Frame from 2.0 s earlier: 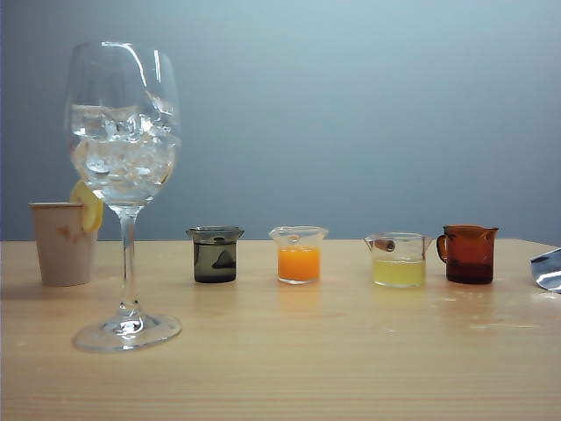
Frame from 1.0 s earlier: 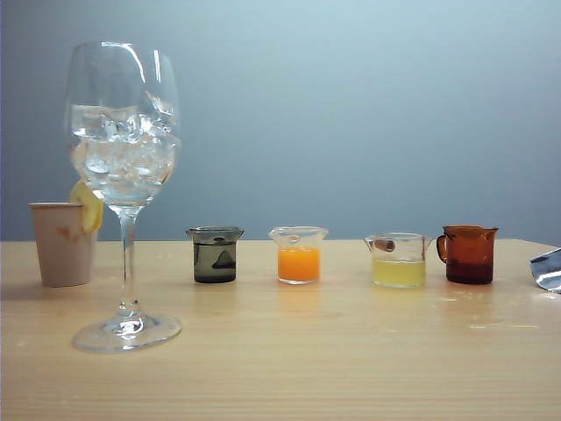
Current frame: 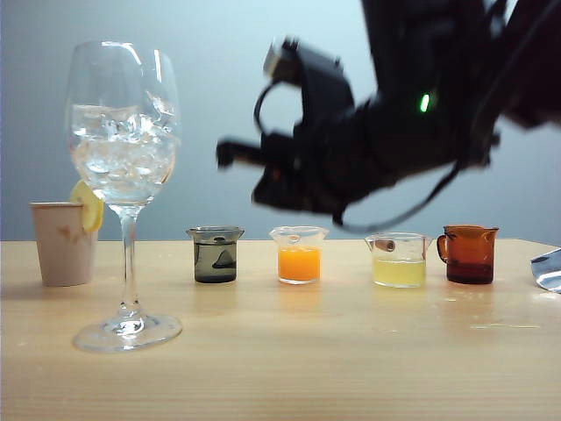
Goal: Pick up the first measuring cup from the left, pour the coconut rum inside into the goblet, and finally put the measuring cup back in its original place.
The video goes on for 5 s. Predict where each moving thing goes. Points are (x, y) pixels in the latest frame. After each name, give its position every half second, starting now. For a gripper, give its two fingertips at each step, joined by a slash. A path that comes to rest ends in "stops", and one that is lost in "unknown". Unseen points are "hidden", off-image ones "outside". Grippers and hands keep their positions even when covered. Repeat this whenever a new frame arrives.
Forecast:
smoky gray measuring cup: (215, 254) (215, 254) (215, 254) (215, 254) (215, 254) (215, 254) (215, 254) (215, 254) (214, 254) (211, 245) (205, 214)
robot's right gripper: (256, 192)/(258, 192) (213, 236)/(233, 237) (176, 256)/(241, 256) (183, 262)/(245, 262) (177, 261)/(240, 261) (184, 264)/(246, 263) (183, 262)/(245, 261) (175, 262)/(236, 261) (183, 269)/(233, 268) (189, 267)/(223, 266) (179, 236)/(213, 238)

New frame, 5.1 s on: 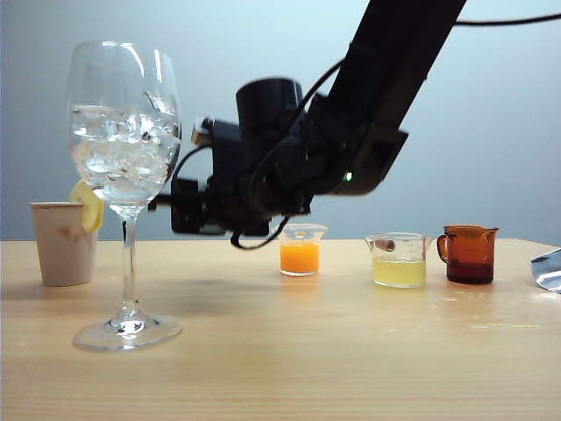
smoky gray measuring cup: (204, 207) (219, 143) (230, 81) (225, 45) (213, 54) (212, 47) (224, 34) (217, 29) (201, 23) (201, 22) (207, 18)
robot's left gripper: outside outside outside outside outside outside outside (75, 11)/(75, 11) stops
robot's right gripper: (179, 221)/(213, 223) (194, 161)/(227, 166) (199, 88)/(231, 96) (189, 63)/(221, 75) (172, 77)/(202, 84) (175, 74)/(204, 84) (186, 55)/(216, 66) (186, 59)/(214, 63) (160, 55)/(189, 57) (173, 61)/(201, 56) (179, 57)/(203, 48)

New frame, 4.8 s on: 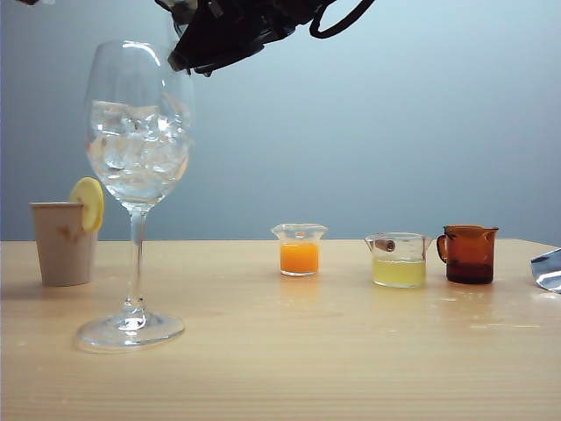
smoky gray measuring cup: (206, 23) (210, 10) (207, 3) (200, 1) (196, 0) (190, 7) (187, 9) (185, 15) (184, 13) stops
glass goblet with ice: (137, 194) (127, 195) stops
robot's right gripper: (178, 59)/(202, 51) (180, 41)/(205, 33) (165, 29)/(187, 14) (172, 36)/(190, 15) (176, 37)/(191, 13) (170, 42)/(183, 14) (167, 52)/(176, 21) (167, 51)/(175, 18) (166, 49)/(172, 14) (166, 50)/(169, 12) (171, 51)/(172, 11)

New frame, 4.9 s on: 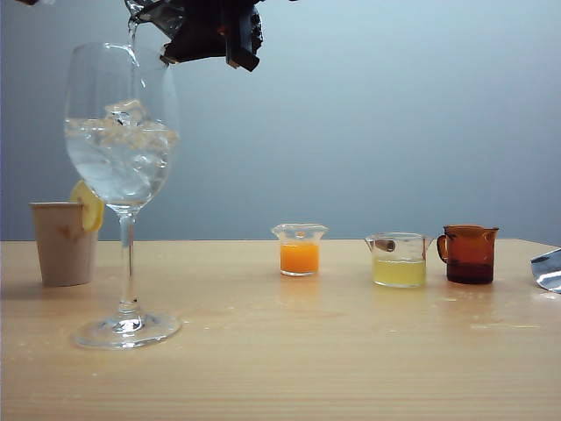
smoky gray measuring cup: (181, 10) (183, 7) (183, 4) (183, 1) (178, 0) (165, 0) (234, 18) (278, 90) (264, 165) (232, 204) (205, 232)
robot's right gripper: (169, 51)/(170, 12) (173, 47)/(172, 5) (174, 47)/(169, 3) (175, 41)/outside (171, 29)/outside (161, 22)/outside (216, 37)/(237, 10) (257, 119)/(290, 116) (237, 186)/(271, 185) (199, 214)/(233, 216) (179, 237)/(211, 236)

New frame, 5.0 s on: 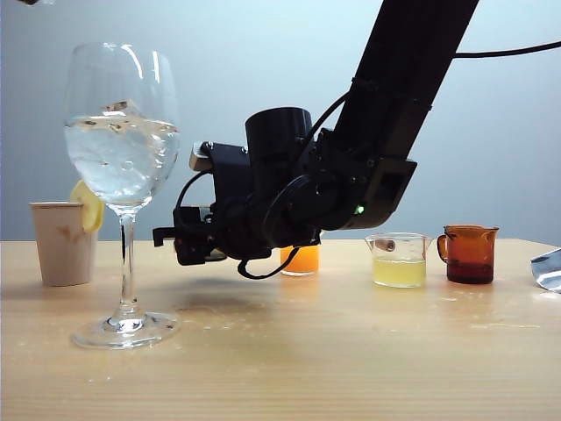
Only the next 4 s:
smoky gray measuring cup: (204, 234) (209, 237) (205, 249) (195, 253) stops
robot's left gripper: (74, 10)/(74, 10) (74, 10)/(74, 10) (74, 10)/(74, 10) (74, 10)/(74, 10) (74, 10)/(74, 10) (74, 10)/(74, 10) outside outside outside
robot's right gripper: (179, 241)/(212, 240) (185, 251)/(217, 249) (170, 251)/(224, 249) (166, 257)/(219, 255) (252, 218)/(255, 218) (382, 31)/(384, 33) (554, 25)/(556, 26) outside outside

